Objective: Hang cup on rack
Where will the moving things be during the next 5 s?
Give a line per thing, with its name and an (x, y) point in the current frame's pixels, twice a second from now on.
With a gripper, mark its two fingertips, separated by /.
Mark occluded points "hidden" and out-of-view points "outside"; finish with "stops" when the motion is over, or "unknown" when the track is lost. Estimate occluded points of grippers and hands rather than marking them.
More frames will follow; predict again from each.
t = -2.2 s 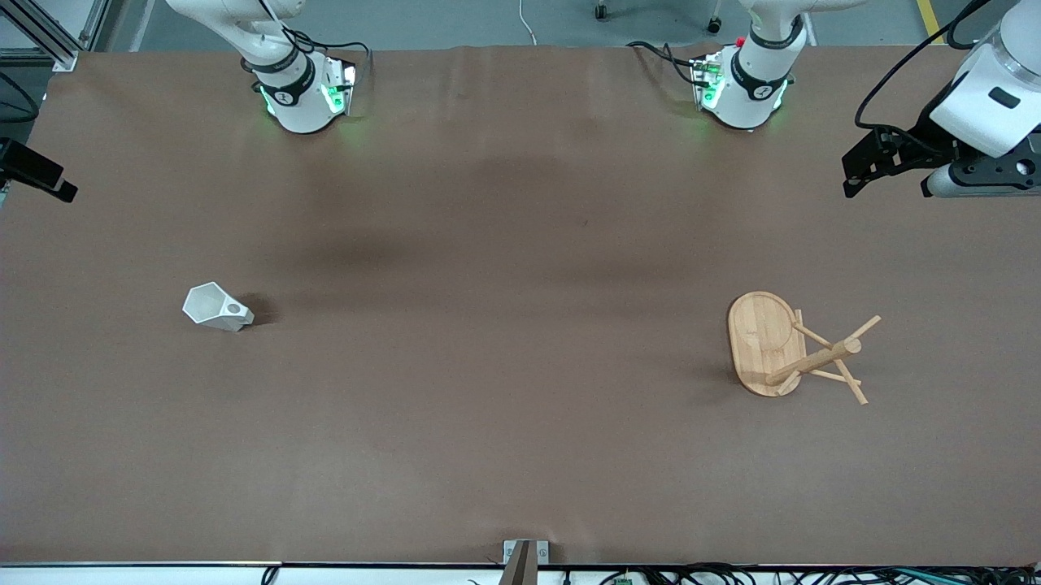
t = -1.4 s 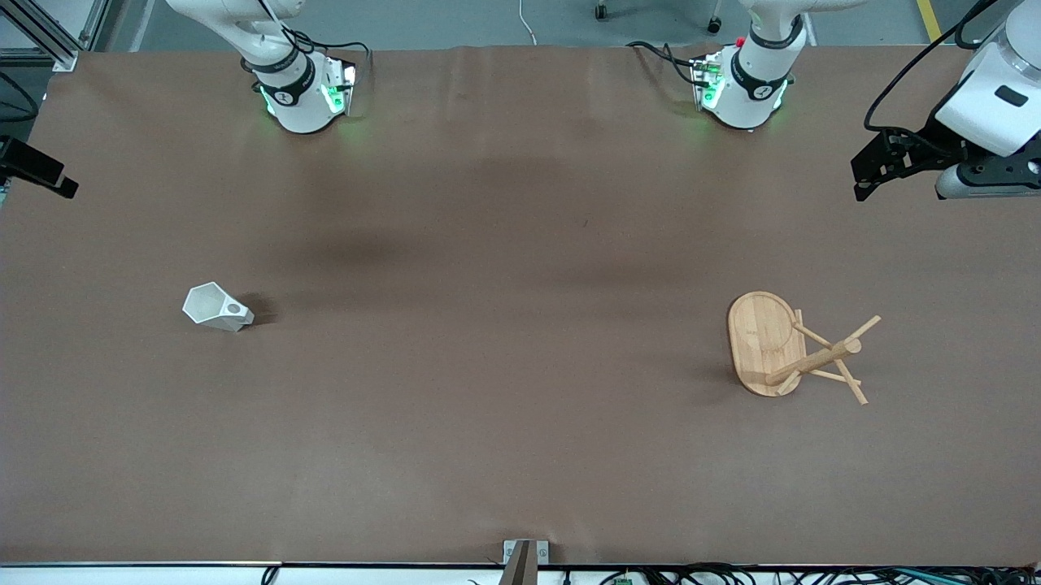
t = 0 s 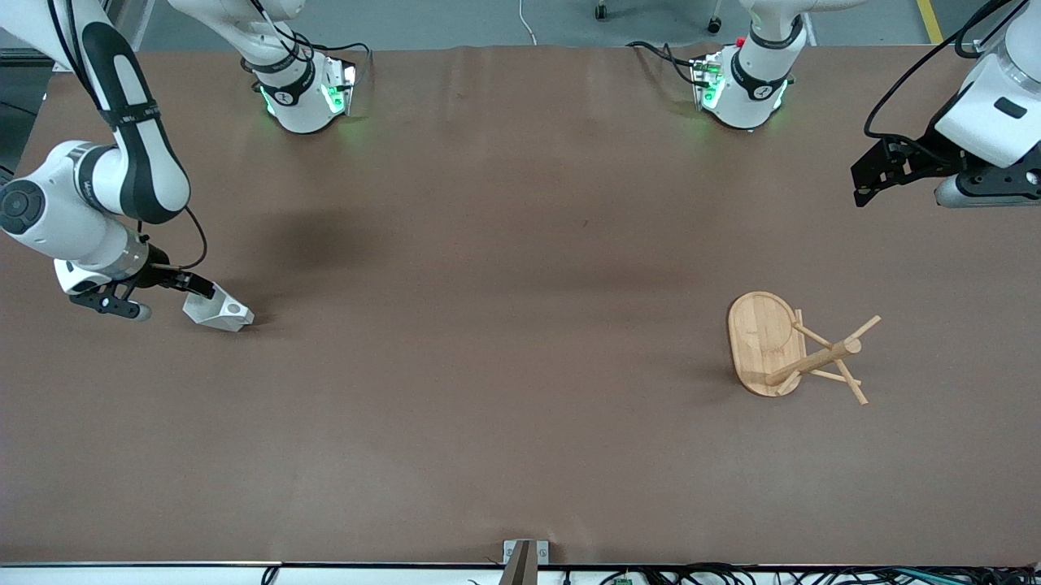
white faceted cup: (216, 307) (216, 307) (225, 298) (218, 285) (238, 270) (290, 252) (359, 231) (414, 208) (426, 184) (431, 171) (435, 169)
robot's left gripper: (858, 202)/(931, 199) (858, 202)/(932, 199) (853, 198)/(927, 196) (780, 156)/(848, 165) (635, 120)/(693, 152) (519, 73)/(565, 121) (451, 66)/(482, 122) (439, 96)/(460, 154) (447, 146)/(462, 202) stops
robot's right gripper: (167, 283)/(206, 293) (181, 288)/(212, 297) (200, 293)/(207, 295) (200, 287)/(203, 288) (198, 277)/(200, 278) (287, 253)/(289, 254) (372, 222)/(373, 224) (400, 205)/(402, 207) (412, 173)/(414, 175) (419, 165)/(420, 167) (427, 163)/(428, 164)

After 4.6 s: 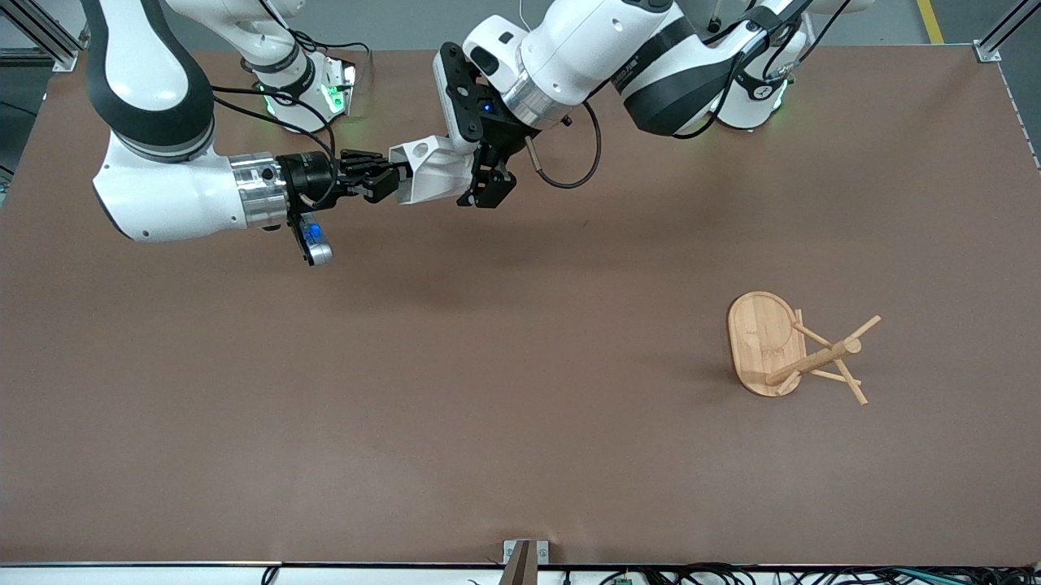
white faceted cup: (431, 171) (436, 169) (437, 171) (444, 177) (453, 191) (482, 224) (528, 256) (584, 289) (660, 318) (718, 328) (734, 325)
robot's left gripper: (445, 148)/(458, 204) (445, 152)/(457, 201) (446, 157)/(457, 200) (453, 160)/(463, 203) (466, 175)/(479, 218) (494, 205)/(511, 247) (541, 238)/(567, 278) (564, 250)/(599, 279) (656, 291)/(692, 312) (710, 300)/(744, 324) (724, 293)/(757, 315)
robot's right gripper: (420, 165)/(421, 167) (427, 164)/(428, 166) (428, 166)/(429, 167) (431, 164)/(434, 167) (414, 155)/(433, 176) (302, 193)/(333, 214) (158, 222)/(205, 240) (33, 200)/(93, 210) (28, 197)/(92, 207) (16, 197)/(85, 205) (13, 196)/(83, 204)

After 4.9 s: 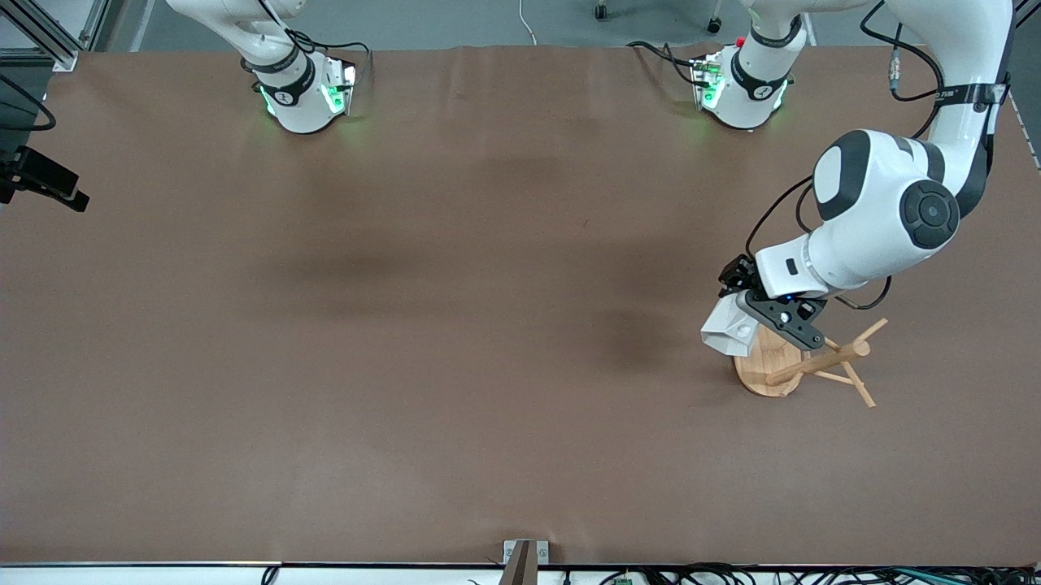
white faceted cup: (730, 325) (747, 323) (764, 322) (774, 329) (783, 336) (793, 344) stops
robot's left gripper: (722, 296)/(755, 318) (739, 288)/(773, 310) (751, 292)/(786, 312) (764, 298)/(799, 317) (767, 305)/(802, 324) (776, 313)/(814, 332) (781, 306)/(831, 324) (810, 252)/(870, 264) (853, 198)/(920, 208) (872, 149)/(943, 153) (864, 155)/(937, 158)

